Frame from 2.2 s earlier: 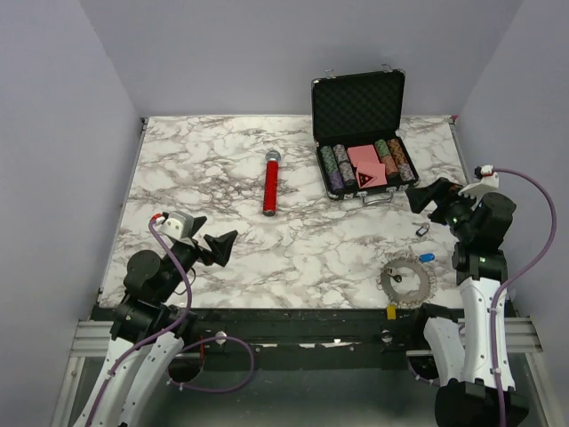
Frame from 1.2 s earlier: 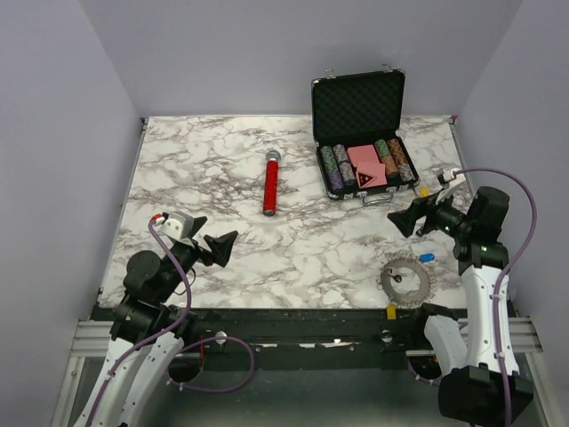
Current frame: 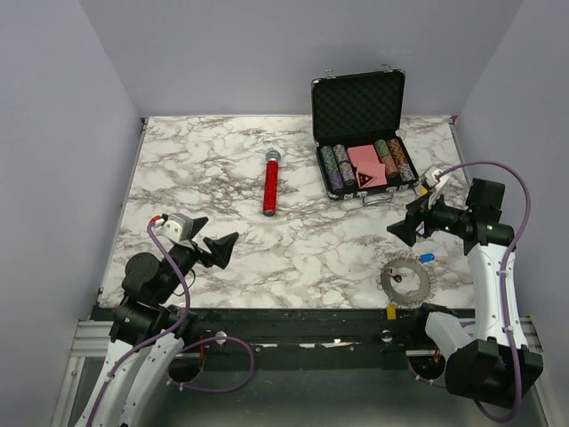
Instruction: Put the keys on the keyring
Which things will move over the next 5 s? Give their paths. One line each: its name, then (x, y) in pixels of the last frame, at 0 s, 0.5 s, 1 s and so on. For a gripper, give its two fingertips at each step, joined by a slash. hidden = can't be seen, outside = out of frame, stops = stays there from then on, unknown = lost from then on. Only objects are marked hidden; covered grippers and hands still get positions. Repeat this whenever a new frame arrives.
robot's right gripper: (389, 226)/(407, 207) (390, 226)/(409, 208) (392, 227)/(411, 210) (394, 225)/(415, 212) (397, 223)/(419, 214) (404, 217)/(429, 210) (414, 214)/(435, 211) (422, 215)/(439, 214) (431, 218)/(439, 218) (429, 224)/(435, 225) (429, 227)/(434, 228)

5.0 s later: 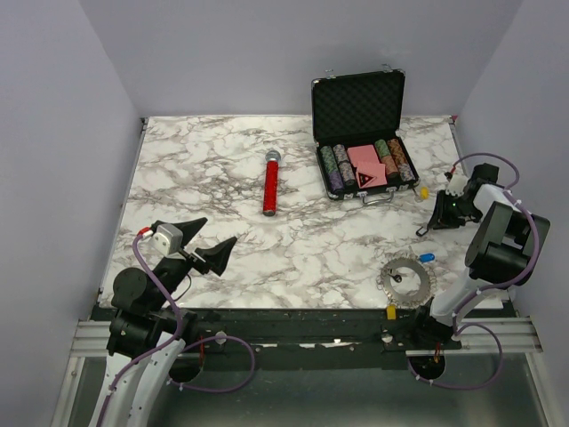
key with black tag: (421, 230) (421, 230) (421, 229) (424, 228) (424, 226) (398, 234) (366, 256) (357, 265) stops
robot's left gripper: (207, 218)/(235, 236) (208, 218)/(235, 236) (207, 218)/(235, 236) (207, 218)/(235, 236) (214, 219)/(240, 239) (261, 235)/(272, 264) (306, 261)/(314, 288) (333, 255)/(337, 270) (348, 254)/(350, 263) (350, 259)/(352, 267) (353, 261)/(354, 267)
robot's right gripper: (429, 227)/(434, 228) (428, 229)/(433, 230) (429, 230)/(431, 230) (430, 228)/(430, 228) (430, 219)/(430, 219) (402, 224)/(402, 224) (365, 253)/(365, 253) (358, 260)/(358, 260) stops

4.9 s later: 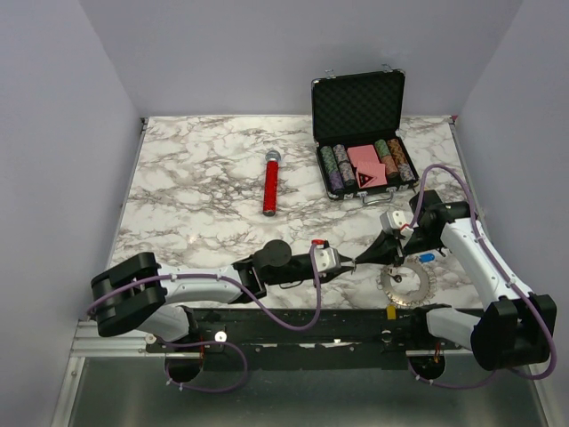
key with black tag: (354, 265) (354, 265) (354, 266) (351, 267) (338, 269) (342, 267) (346, 265) (347, 264) (349, 263) (356, 258) (351, 261)
robot's left gripper: (352, 260)/(354, 267) (353, 262)/(354, 267) (354, 263)/(354, 264) (354, 263)/(354, 263) (335, 266)/(335, 266) (340, 261)/(340, 261) (344, 259)/(344, 259) (345, 257)/(345, 257) (339, 252)/(345, 263) (322, 234)/(336, 266) (337, 245)/(343, 266)
robot's right gripper: (356, 260)/(356, 260) (355, 261)/(355, 261) (355, 261)/(355, 261) (355, 261)/(355, 261) (356, 258)/(353, 248) (353, 255)/(350, 243) (350, 260)/(347, 251) (348, 260)/(347, 257) (349, 257)/(349, 257) (359, 248)/(359, 248) (355, 253)/(355, 253)

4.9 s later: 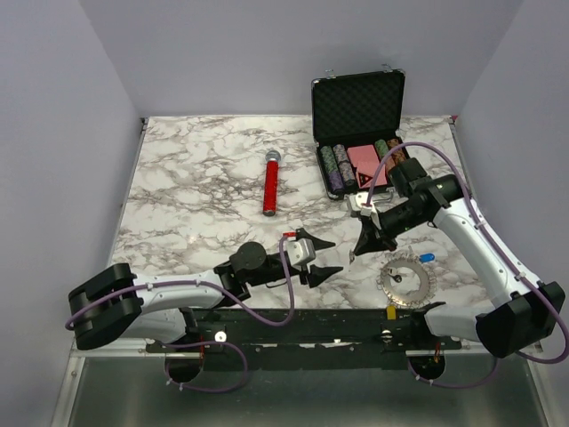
key with black tag: (351, 261) (351, 261) (351, 261) (350, 261) (347, 261) (335, 264) (336, 264) (337, 263) (337, 262) (338, 261) (345, 258)
robot's left gripper: (336, 245)/(343, 267) (346, 248)/(349, 260) (349, 250)/(351, 260) (351, 254)/(352, 257) (351, 254)/(351, 254) (334, 256)/(334, 256) (336, 256)/(336, 256) (336, 255)/(336, 255) (337, 253)/(337, 253) (337, 251)/(337, 251) (320, 242)/(329, 263)
robot's right gripper: (355, 253)/(355, 253) (354, 255)/(354, 255) (353, 256)/(353, 256) (353, 256)/(353, 256) (353, 257)/(353, 256) (349, 261)/(346, 250) (342, 258)/(340, 248) (340, 257)/(338, 250) (339, 255)/(338, 252) (339, 254)/(339, 254) (347, 251)/(347, 251)

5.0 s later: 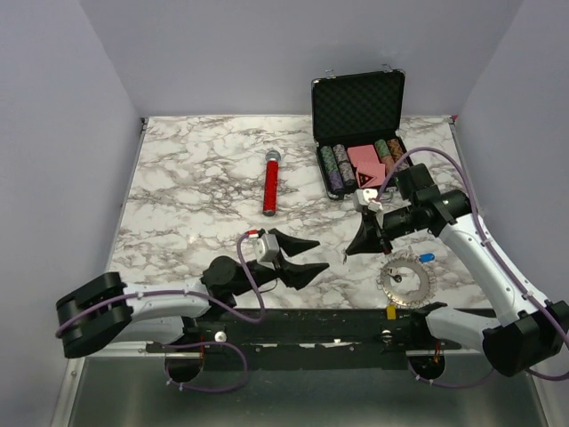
robot's left gripper: (320, 243)/(329, 263) (333, 248)/(338, 264) (345, 255)/(347, 264) (350, 256)/(351, 261) (350, 258)/(350, 261) (349, 258)/(349, 258) (332, 259)/(332, 259) (335, 259)/(335, 259) (339, 259)/(339, 259) stops
robot's right gripper: (347, 251)/(347, 251) (353, 258)/(353, 258) (352, 257)/(352, 257) (352, 258)/(352, 258) (351, 258)/(351, 258) (351, 261)/(349, 254) (347, 265)/(343, 252) (344, 263)/(340, 251) (342, 260)/(339, 252) stops

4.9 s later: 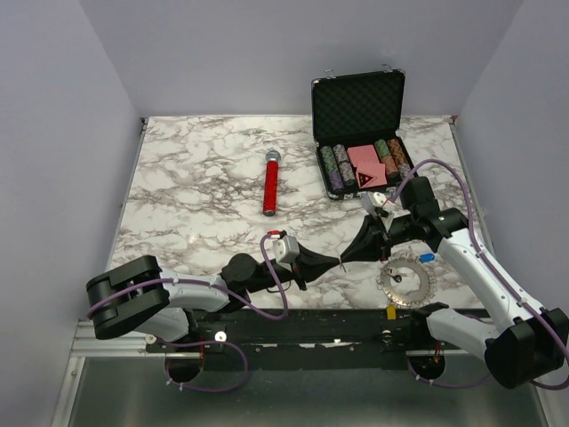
key with black tag: (342, 265) (343, 265) (346, 258) (354, 249) (353, 244) (344, 245) stops
robot's left gripper: (340, 259)/(340, 259) (340, 259)/(340, 259) (306, 239)/(319, 267) (242, 235)/(262, 266) (233, 243)/(253, 272) stops
robot's right gripper: (341, 258)/(341, 257) (341, 258)/(341, 258) (349, 249)/(349, 249) (365, 250)/(365, 250) (354, 236)/(354, 236) (337, 237)/(337, 237) (334, 240)/(334, 240) (333, 241)/(334, 238) (333, 236)/(337, 229) (370, 225)/(380, 215) (404, 235)/(416, 231)

